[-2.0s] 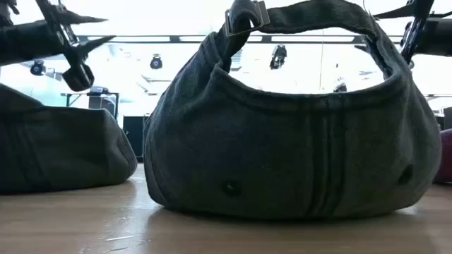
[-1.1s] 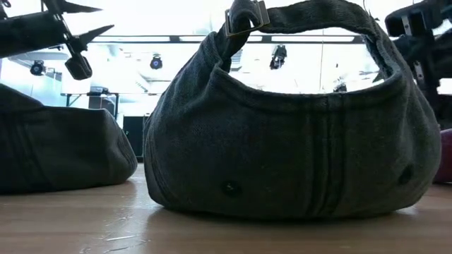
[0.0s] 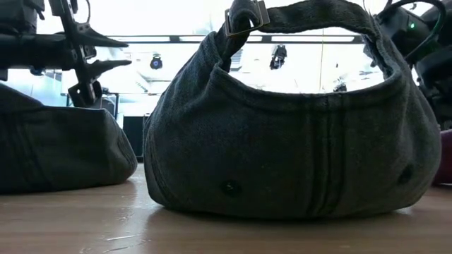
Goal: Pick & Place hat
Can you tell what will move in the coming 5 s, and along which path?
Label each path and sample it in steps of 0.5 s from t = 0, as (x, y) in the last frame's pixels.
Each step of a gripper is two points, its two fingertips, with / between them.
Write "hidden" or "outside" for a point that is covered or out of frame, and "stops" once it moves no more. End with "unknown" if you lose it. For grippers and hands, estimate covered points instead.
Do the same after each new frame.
maroon baseball cap: (445, 155) (432, 106) (319, 48) (287, 32) (265, 28) (246, 23) (246, 20) (246, 16) (253, 28) (248, 44) (249, 54)
dark gray baseball cap: (292, 127) (292, 127) (211, 145) (195, 148) stops
robot's left gripper: (132, 73)/(131, 59) (132, 65)/(132, 52) (162, 14)/(163, 12) (222, 27)/(222, 27) (247, 28)/(247, 28) (230, 48)/(230, 48) (225, 36)/(225, 36) (223, 9)/(223, 9) (225, 20)/(239, 0) (244, 51)/(262, 36) (238, 57)/(254, 42)
robot's right gripper: outside (447, 112)/(447, 112) (320, 18)/(320, 18) (313, 8)/(313, 8) (288, 12)/(288, 13) (258, 9)/(258, 10) (265, 9)/(265, 9) (271, 25)/(271, 26) (269, 36)/(269, 37) (252, 40)/(252, 40) (261, 48)/(261, 49)

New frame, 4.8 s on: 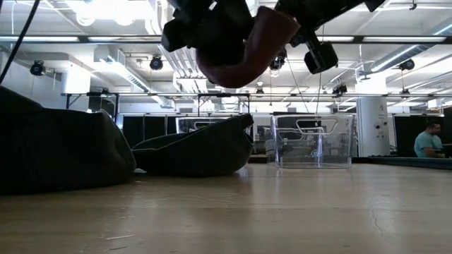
maroon baseball cap: (249, 51) (249, 59) (243, 90) (302, 110) (351, 126) (358, 144) (359, 160) (339, 154) (306, 173) (318, 171) (325, 175)
dark gray baseball cap: (195, 148) (195, 148) (195, 150) (198, 152) (201, 154) stops
robot's left gripper: (242, 58)/(259, 45) (228, 51)/(247, 29) (203, 39)/outside (149, 56)/(164, 28) (191, 28)/outside (245, 73)/(267, 46) (245, 118)/(278, 89) (261, 110)/(277, 95) (235, 126)/(235, 126) (255, 125)/(256, 125) (253, 136)/(254, 135)
robot's right gripper: (253, 44)/(253, 44) (264, 56)/(265, 56) (267, 71)/(268, 71) (282, 88)/(282, 88) (306, 67)/(306, 68) (385, 130)/(385, 130) (379, 128)/(379, 128) (360, 109)/(362, 112) (393, 121)/(399, 139) outside outside

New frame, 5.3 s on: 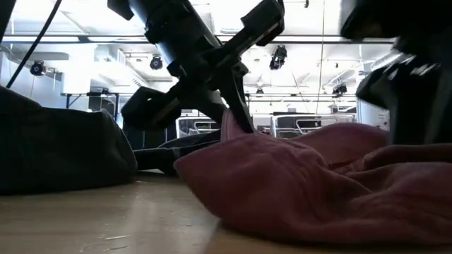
maroon baseball cap: (326, 182) (326, 182) (318, 186) (321, 182) (324, 179) (323, 180) (321, 183) (350, 173) (364, 173) (388, 153) (398, 109)
robot's left gripper: (248, 141)/(250, 140) (254, 138)/(256, 137) (249, 143)/(251, 142) (250, 142)/(252, 140) (258, 130)/(260, 128) (257, 133)/(259, 131) (256, 136)/(259, 134) (272, 122)/(274, 120) (273, 122)/(275, 120) (268, 111)/(295, 83) (292, 98)/(317, 69)
robot's right gripper: (421, 174)/(391, 174) outside/(444, 202) outside/(425, 124) outside (443, 113)/(444, 147) (448, 135)/(448, 160) (430, 90)/(430, 126) (411, 107)/(416, 139) (414, 120)/(415, 128) outside outside

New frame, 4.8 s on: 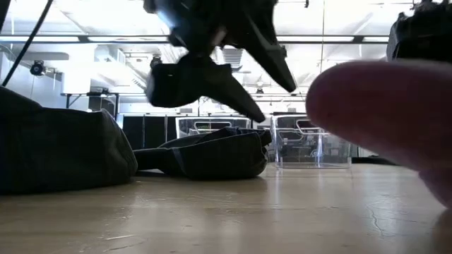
maroon baseball cap: (399, 123) (397, 88) (396, 75) (398, 76) (397, 78) (382, 102) (369, 133) (378, 117) (395, 91) (407, 74) (391, 92)
robot's left gripper: (262, 114)/(289, 88) (308, 90)/(330, 60) (322, 104)/(346, 69) (325, 83)/(346, 43) (332, 97)/(354, 58) (339, 84)/(340, 82) (290, 122)/(291, 121) (319, 77)/(320, 77) (343, 24)/(344, 23) (339, 24)/(341, 22) (309, 66)/(310, 66)
robot's right gripper: outside outside (420, 102)/(420, 103) (451, 122)/(450, 123) (430, 102)/(429, 103) (426, 90)/(410, 100) (439, 71)/(413, 88) outside outside outside outside

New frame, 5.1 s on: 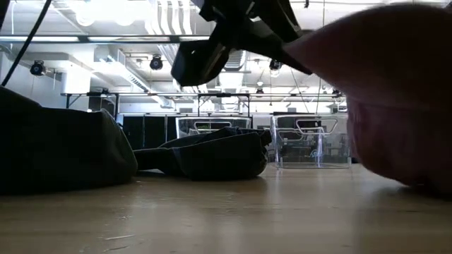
maroon baseball cap: (388, 95) (387, 76) (345, 55) (305, 59) (294, 86) (294, 106) (298, 115) (305, 123) stops
robot's left gripper: (311, 66)/(311, 65) (318, 38)/(318, 37) (283, 12)/(284, 11) (265, 30)/(265, 30) (265, 59)/(265, 59) (270, 90)/(270, 89) (271, 91)/(272, 91) (284, 100)/(287, 96) (287, 100)/(294, 90) (313, 64)/(327, 50) (287, 6)/outside
robot's right gripper: outside outside/(440, 2) outside outside outside outside/(432, 2) (422, 17)/(423, 31) (415, 21)/(417, 34) (399, 17)/(403, 32) (408, 16)/(412, 36) (405, 25)/(412, 46)

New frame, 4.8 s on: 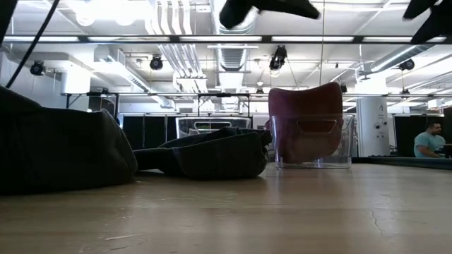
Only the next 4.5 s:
robot's left gripper: (316, 14)/outside outside (264, 20)/(272, 10) (262, 24)/(270, 15) (261, 27)/(269, 18) (260, 29)/(269, 21) (259, 30)/(269, 20) (261, 28)/(272, 16) (267, 19)/(276, 2) (267, 19)/(276, 3)
robot's right gripper: (410, 21)/(415, 43) (411, 11)/(422, 36) outside/(403, 25) outside/(400, 25) outside/(397, 24) stops

